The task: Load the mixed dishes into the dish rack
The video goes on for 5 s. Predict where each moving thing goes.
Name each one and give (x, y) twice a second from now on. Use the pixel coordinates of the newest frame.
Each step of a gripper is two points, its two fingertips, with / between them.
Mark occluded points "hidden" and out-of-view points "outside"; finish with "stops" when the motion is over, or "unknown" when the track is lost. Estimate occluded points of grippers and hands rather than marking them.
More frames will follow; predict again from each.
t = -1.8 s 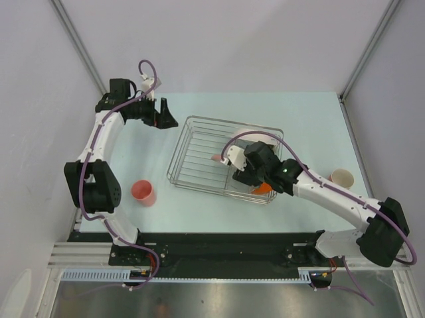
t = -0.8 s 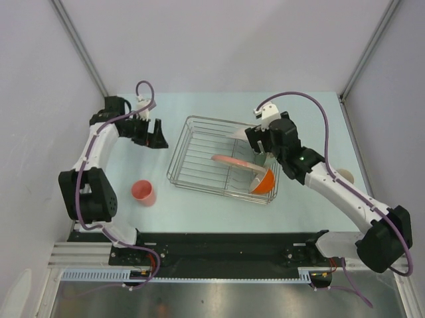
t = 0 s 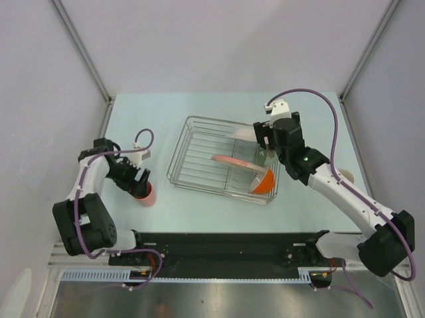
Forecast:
pink cup: (144, 193) (141, 177) (171, 149) (180, 141) (183, 142) (183, 126) (185, 114) (198, 140) (202, 143) (198, 144) (198, 144)
robot's left gripper: (134, 187)/(147, 195) (138, 175)/(139, 176) (177, 139)/(177, 140) (186, 139)/(185, 139) (190, 141)/(190, 142) (174, 136)/(180, 143) (166, 161)/(178, 167) (167, 161)/(179, 167) (170, 161)/(182, 169) stops
robot's right gripper: (263, 134)/(287, 128) (257, 132)/(282, 126) (202, 148)/(212, 145) (190, 146)/(190, 149) (189, 146)/(188, 148) (200, 134)/(206, 134) (181, 118)/(196, 114) (200, 143)/(213, 136) (200, 148)/(213, 140) (194, 150)/(206, 141) (191, 150)/(208, 137)

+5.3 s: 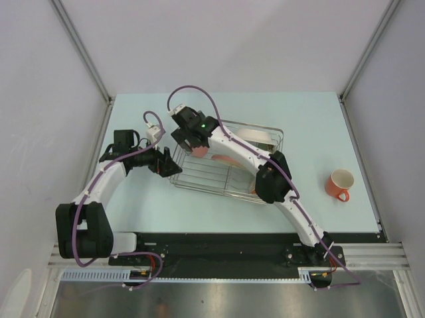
orange mug: (339, 184) (339, 184) hidden (339, 184) (339, 184) (339, 184) (338, 185) (334, 179) (303, 143) (268, 115) (217, 121)
robot's left gripper: (171, 161)/(182, 169) (171, 162)/(182, 170) (170, 164)/(182, 172) (170, 164)/(181, 172) (170, 161)/(181, 170) (170, 163)/(181, 172) (170, 168)/(182, 177) (170, 169)/(182, 177) (172, 174)/(183, 181) (175, 180)/(184, 185) (160, 140)/(174, 152)
robot's right gripper: (192, 147)/(208, 133) (195, 143)/(211, 130) (212, 109)/(235, 103) (318, 121)/(338, 140) (318, 154)/(335, 173) (325, 165)/(340, 183) (324, 168)/(335, 180) (329, 170)/(329, 170) (304, 132)/(304, 132) (276, 105)/(276, 105) (225, 111)/(225, 111)

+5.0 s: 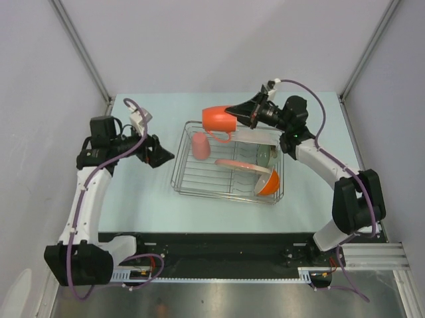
orange mug: (219, 121) (199, 129) (194, 128) (193, 126) (195, 127) (192, 129) (189, 130) (187, 129) (190, 134) (194, 145) (195, 153)
robot's left gripper: (161, 144)/(174, 155) (168, 121)/(177, 129) (173, 124)/(179, 130) (172, 124)/(179, 133) (169, 124)/(176, 132) (177, 127)/(182, 134) (183, 125)/(188, 132) (184, 127)/(188, 132) (184, 132)/(190, 136) (186, 140)/(197, 149) (187, 148)/(199, 159)
robot's right gripper: (227, 110)/(227, 110) (206, 118)/(206, 118) (198, 118)/(198, 118) (200, 117)/(200, 117) (201, 117)/(201, 117) (198, 119)/(198, 119) (194, 119)/(194, 119) (192, 120)/(192, 120) (203, 120)/(204, 128) (250, 113)/(256, 121) (260, 117)/(268, 125)

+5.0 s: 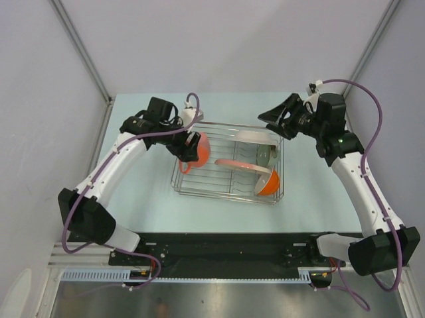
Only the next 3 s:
orange mug: (195, 152) (197, 164) (196, 168) stops
robot's left gripper: (187, 147)/(198, 158) (190, 155)/(201, 167) (190, 160)/(201, 172) (193, 161)/(203, 174) (191, 162)/(204, 178) (189, 158)/(202, 174) (185, 148)/(199, 166)
robot's right gripper: (260, 116)/(267, 125) (262, 119)/(271, 128) (264, 123)/(273, 131) (264, 125)/(273, 133) (263, 127)/(272, 135) (259, 127)/(268, 135) (256, 131)/(274, 139)

